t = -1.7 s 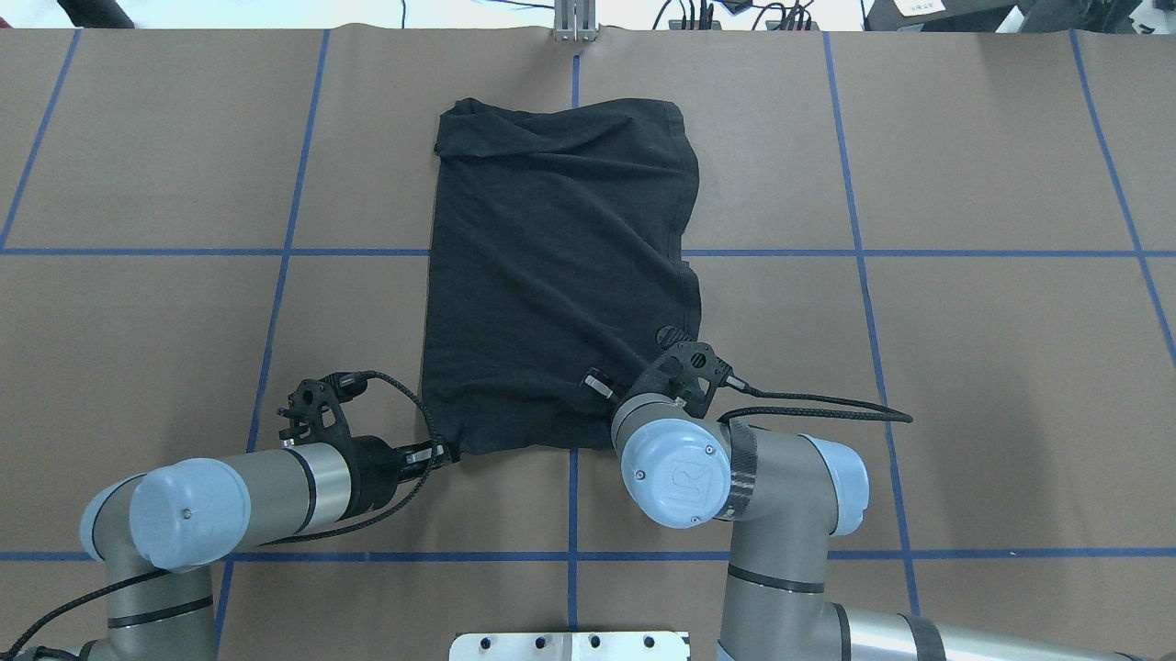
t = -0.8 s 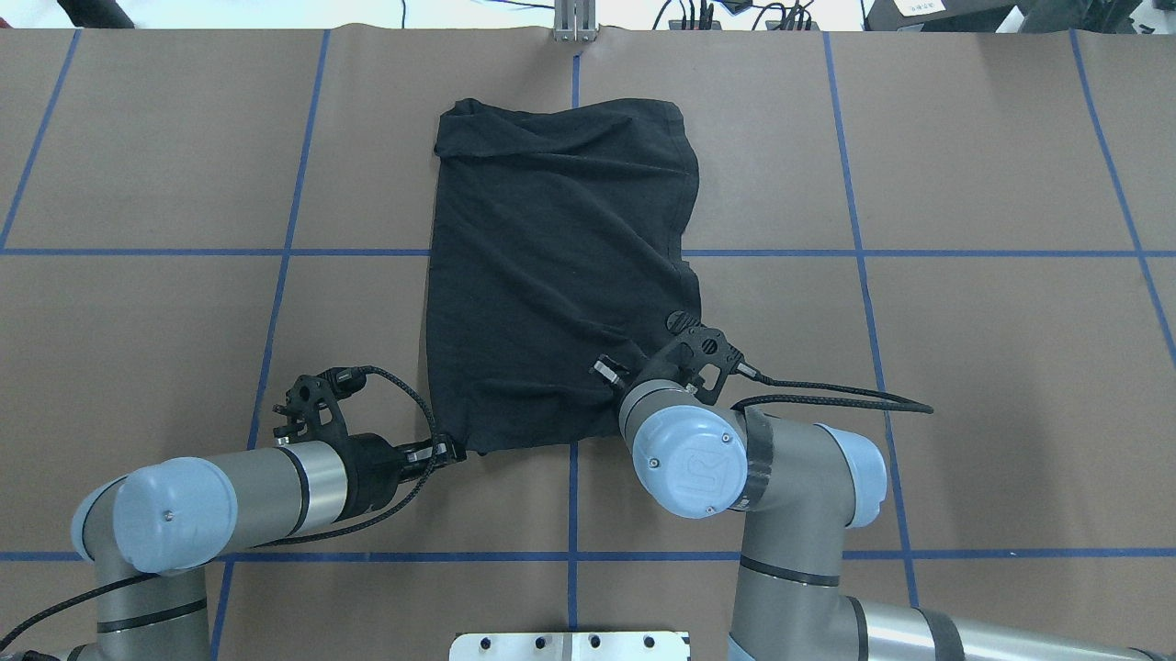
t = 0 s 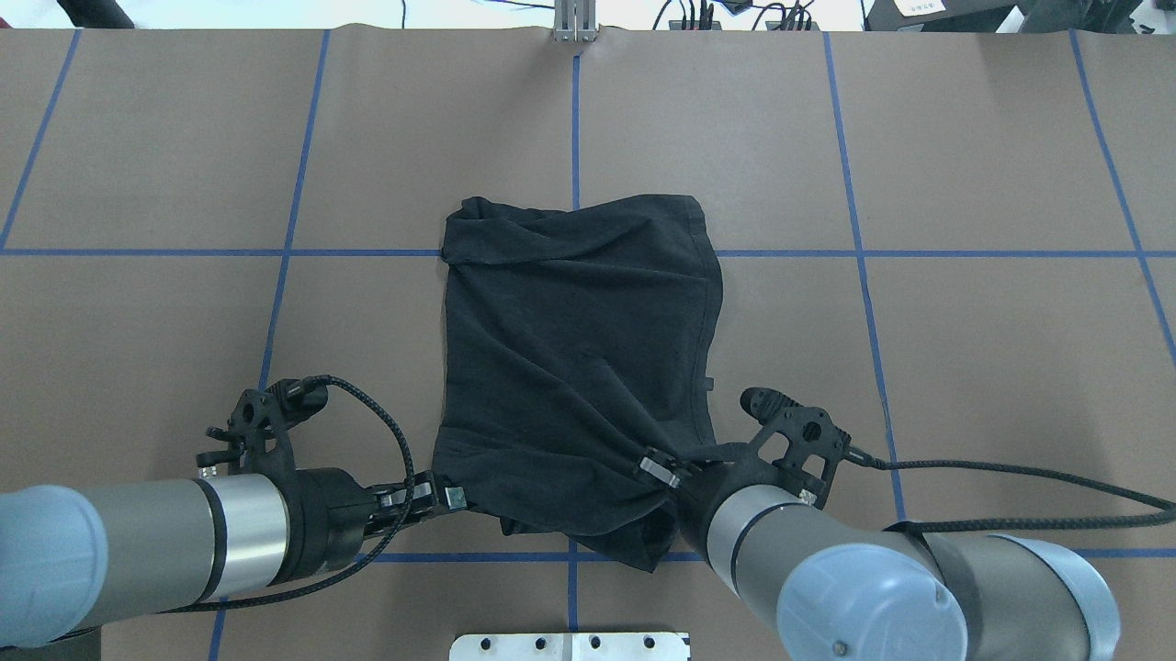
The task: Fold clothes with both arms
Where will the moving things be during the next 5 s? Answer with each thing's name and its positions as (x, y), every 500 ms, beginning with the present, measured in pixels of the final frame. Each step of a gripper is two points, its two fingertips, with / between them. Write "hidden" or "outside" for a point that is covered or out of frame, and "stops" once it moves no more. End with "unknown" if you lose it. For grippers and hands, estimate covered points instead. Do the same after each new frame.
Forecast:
black garment: (579, 367) (579, 348) (577, 326) (573, 307) (574, 298) (580, 283) (586, 270) (590, 264) stops
robot's left gripper: (462, 492)/(464, 492) (480, 397)/(481, 396) (473, 267)/(475, 267) (473, 190)/(475, 190) (470, 192)/(471, 192) (460, 198)/(462, 198) (447, 192)/(473, 191) (387, 177)/(453, 184) (354, 178)/(419, 190) stops
robot's right gripper: (666, 468)/(668, 469) (653, 358)/(654, 359) (649, 290)/(651, 291) (629, 239)/(631, 240) (631, 208)/(632, 209) (654, 197)/(656, 198) (649, 171)/(665, 178) (617, 134)/(680, 160) (578, 276)/(651, 291) (576, 350)/(644, 350) (586, 373)/(647, 367)

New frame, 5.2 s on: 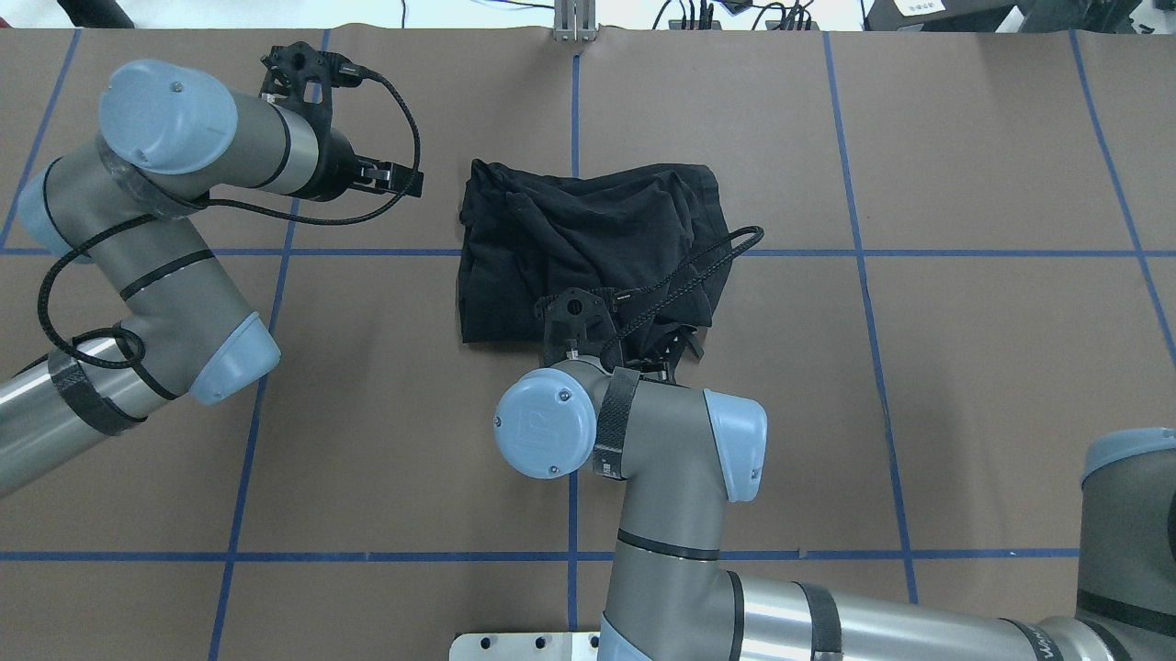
black garment: (592, 263) (592, 262) (594, 255) (594, 245) (610, 226) stops
robot's left gripper: (352, 178)/(417, 189) (352, 178)/(417, 190) (352, 178)/(417, 190) (354, 178)/(420, 189) (355, 177)/(420, 189) (350, 178)/(416, 190) (246, 151)/(318, 181) (15, 136)/(93, 178) outside outside outside
robot's right gripper: (593, 375)/(649, 367) (615, 363)/(638, 357) (634, 319)/(636, 318) (681, 213)/(683, 213) (709, 181)/(711, 181) (694, 150)/(735, 150) (823, 121)/(895, 115) (1071, 180)/(1147, 163) outside outside outside

